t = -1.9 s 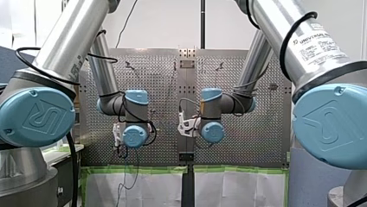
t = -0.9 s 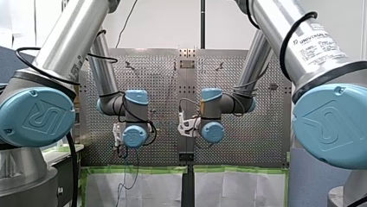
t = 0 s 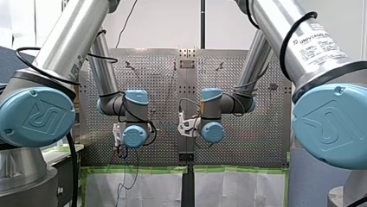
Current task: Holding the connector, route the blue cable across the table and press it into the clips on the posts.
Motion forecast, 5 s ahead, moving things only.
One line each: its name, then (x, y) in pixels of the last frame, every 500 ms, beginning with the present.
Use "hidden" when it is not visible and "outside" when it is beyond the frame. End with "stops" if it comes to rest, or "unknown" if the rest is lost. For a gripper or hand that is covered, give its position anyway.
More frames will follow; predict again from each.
blue cable with connector: (137, 158) (137, 158) (137, 158) (137, 158) (137, 158) (137, 160) (137, 161) (136, 157) (134, 148) (130, 137) (126, 130)
robot's left gripper: (149, 125) (149, 125) (149, 125) (149, 126) (149, 128) (149, 128) (149, 128) (147, 123) (145, 106) (138, 87) (130, 73)
robot's right gripper: (196, 123) (196, 123) (196, 123) (196, 123) (196, 123) (195, 126) (196, 146) (193, 138) (183, 117) (177, 91) (174, 70)

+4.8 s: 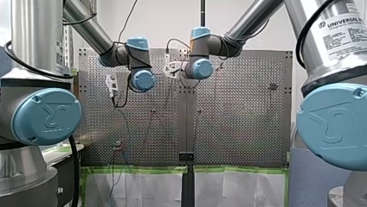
blue cable with connector: (128, 130) (124, 128) (120, 126) (118, 125) (115, 124) (111, 121) (107, 120) (109, 119) (112, 121) (118, 129) (123, 133)
robot's left gripper: (134, 78) (127, 62) (122, 65) (125, 67) (122, 65) (119, 61) (115, 65) (115, 68) (118, 70) stops
robot's right gripper: (176, 74) (171, 71) (166, 68) (163, 73) (158, 71) (155, 66) (157, 65) (158, 66) (160, 65) stops

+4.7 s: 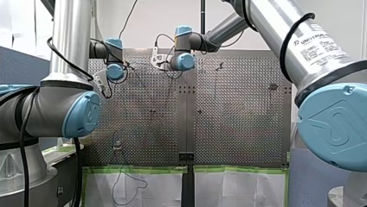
robot's left gripper: (119, 72) (120, 73) (122, 68) (130, 61) (135, 58) (135, 61) (138, 63) (139, 62) (139, 62) (137, 68) (136, 76)
robot's right gripper: (161, 66) (161, 67) (162, 68) (164, 68) (164, 68) (165, 68) (166, 68) (166, 68) (165, 68) (164, 69) (167, 77)

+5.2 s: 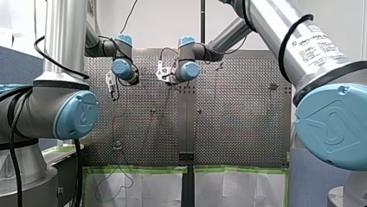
blue cable with connector: (122, 138) (123, 144) (125, 148) (125, 149) (126, 145) (127, 137) (129, 131) (131, 127) stops
robot's left gripper: (136, 79) (137, 94) (137, 108) (139, 112) (140, 112) (140, 114) (140, 108) (139, 109) (140, 114) stops
robot's right gripper: (168, 82) (170, 91) (170, 107) (173, 112) (177, 115) (178, 112) (181, 111) (185, 109) stops

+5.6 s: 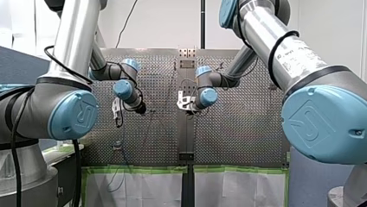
robot's left gripper: (144, 109) (156, 105) (162, 105) (164, 112) (165, 111) (166, 106) (165, 107) (165, 108) (165, 101) (167, 92) (166, 84)
robot's right gripper: (188, 112) (191, 112) (190, 112) (190, 112) (190, 112) (191, 112) (191, 112) (191, 110) (191, 99) (192, 86) (192, 75)

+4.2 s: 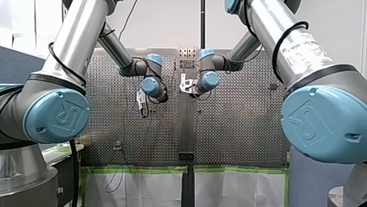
blue cable with connector: (133, 120) (134, 118) (135, 116) (136, 115) (137, 113) (138, 112) (138, 111) (138, 109) (138, 107) stops
robot's left gripper: (165, 97) (167, 88) (166, 81) (165, 74) (165, 66) (164, 66) (165, 69) (163, 69) (162, 71) (160, 71) (162, 68)
robot's right gripper: (191, 94) (192, 82) (193, 75) (194, 68) (194, 63) (195, 62) (198, 63) (202, 66) (203, 68) (202, 67) (201, 63)

